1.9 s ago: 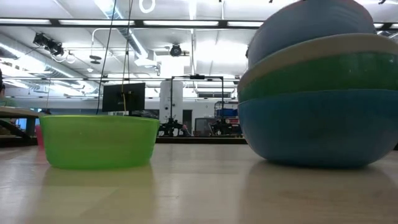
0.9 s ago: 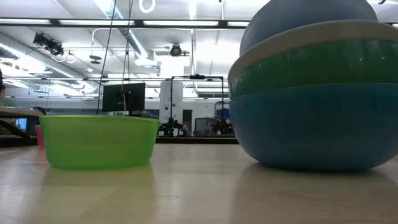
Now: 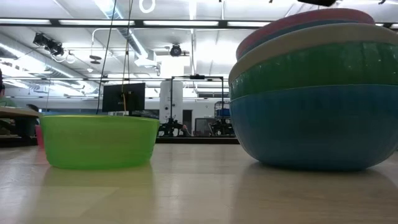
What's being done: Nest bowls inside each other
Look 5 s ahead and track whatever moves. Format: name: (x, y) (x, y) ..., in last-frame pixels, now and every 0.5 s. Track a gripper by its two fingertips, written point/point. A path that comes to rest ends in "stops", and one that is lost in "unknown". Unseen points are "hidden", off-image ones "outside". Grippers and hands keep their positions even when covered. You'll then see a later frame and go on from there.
small purple bowl: hidden hidden hidden hidden hidden hidden hidden (139, 98) hidden (264, 13) hidden
robot's left gripper: outside outside (64, 58)/(48, 58) (70, 90)/(48, 93) (94, 105)/(73, 111) (89, 116)/(67, 122) (91, 132)/(78, 136) (145, 69)/(145, 69) outside outside outside
robot's right gripper: outside (262, 22)/(263, 24) (303, 46)/(305, 46) (302, 46)/(304, 46) (302, 46)/(303, 46) (302, 46)/(303, 47) (302, 46)/(303, 47) (301, 46)/(303, 47) (310, 43)/(311, 43) (311, 36)/(312, 36) (311, 36)/(312, 37)

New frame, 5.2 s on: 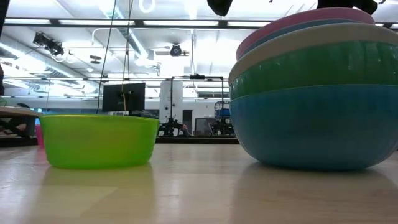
small red-orange bowl: hidden hidden hidden hidden hidden hidden hidden (216, 27) (249, 25) (282, 24) (288, 25)
small hot pink bowl: (66, 136) (66, 136) (66, 136) (66, 136) (66, 136) (66, 136) (53, 136) stops
robot's left gripper: outside outside (153, 11)/(150, 9) (108, 94)/(103, 95) (106, 118)/(99, 120) (106, 131)/(101, 133) (125, 125)/(124, 126) (201, 15)/(201, 15) (258, 20)/(258, 20) (269, 14)/(268, 8) outside
robot's right gripper: (311, 36)/(312, 37) (310, 36)/(311, 36) (300, 30)/(301, 31) (296, 27)/(297, 28) (296, 27)/(297, 28) (295, 27)/(296, 28) (294, 27)/(295, 28) (299, 32)/(300, 32) (304, 32)/(305, 32) stops

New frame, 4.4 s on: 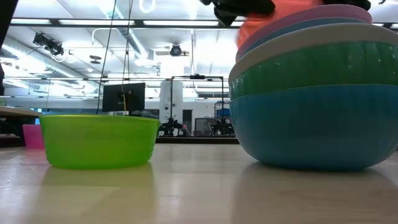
small red-orange bowl: (281, 24) (286, 25) (292, 27) (297, 28) hidden hidden hidden hidden hidden hidden hidden
small lime green bowl: (99, 141) (99, 141) (99, 141) (99, 141) (99, 141) (99, 141) (99, 141) (99, 141) (100, 138) (105, 123) (110, 107)
robot's left gripper: (271, 12)/(270, 7) (258, 1)/outside outside (277, 15)/(276, 4) outside (109, 37)/(100, 29) (108, 102)/(105, 99) (112, 99)/(110, 94) (102, 113)/(100, 109) (102, 120)/(100, 117) (97, 147)/(94, 146)

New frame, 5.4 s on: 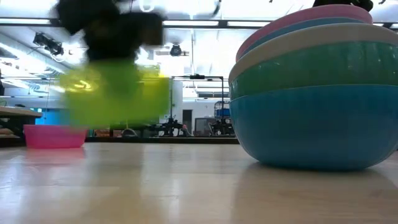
small lime green bowl: (114, 95) (226, 23) hidden hidden hidden hidden hidden hidden hidden hidden hidden
small hot pink bowl: (55, 136) (55, 136) (55, 136) (55, 136) (55, 136) (55, 136) (55, 136) (56, 136) (54, 136) (49, 136) (107, 100)
robot's left gripper: (134, 113)/(133, 113) (237, 15)/(237, 15) (272, 35)/(273, 33) (267, 32)/(270, 26) (117, 82)/(115, 84) (89, 96)/(87, 97) (64, 103)/(64, 103) (48, 126)/(49, 126) (55, 128)/(58, 128) (48, 134)/(50, 135) (126, 77)/(126, 77)
robot's right gripper: (307, 31)/(308, 32) (309, 33)/(310, 33) (311, 34)/(312, 35) (312, 35)/(313, 35) (317, 33)/(318, 34) (314, 40)/(315, 40) (312, 41)/(313, 41) stops

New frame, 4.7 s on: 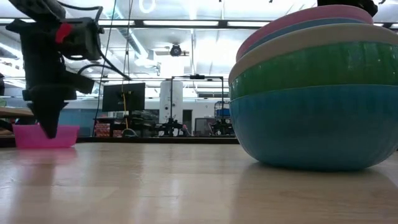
small hot pink bowl: (46, 136) (147, 76) (249, 16) (273, 19) hidden hidden hidden hidden hidden hidden hidden
robot's left gripper: (51, 138)/(51, 138) outside outside outside (282, 3)/outside outside outside outside outside outside outside
robot's right gripper: (310, 42)/(311, 42) (317, 44)/(318, 44) (314, 24)/(315, 24) (314, 23)/(315, 23) (316, 25)/(317, 25) (315, 24)/(316, 24) outside outside outside outside outside

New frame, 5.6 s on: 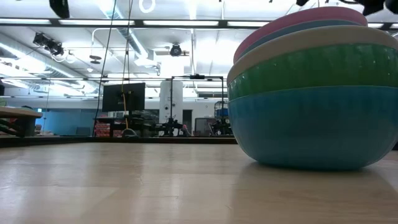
robot's left gripper: outside outside (103, 34)/(99, 28) (108, 62)/(105, 58) (110, 72)/(106, 68) (101, 66)/(94, 62) (110, 56)/(105, 52) (110, 56)/(105, 52) (110, 56)/(105, 52) (110, 54)/(105, 50) (109, 42)/(104, 35)
robot's right gripper: outside outside (318, 22)/(317, 24) (315, 55)/(314, 56) (314, 67)/(313, 67) (307, 61)/(306, 61) (305, 62)/(304, 63) (305, 62)/(304, 62) (305, 62)/(304, 62) (316, 63)/(316, 63) (324, 35)/(323, 35)

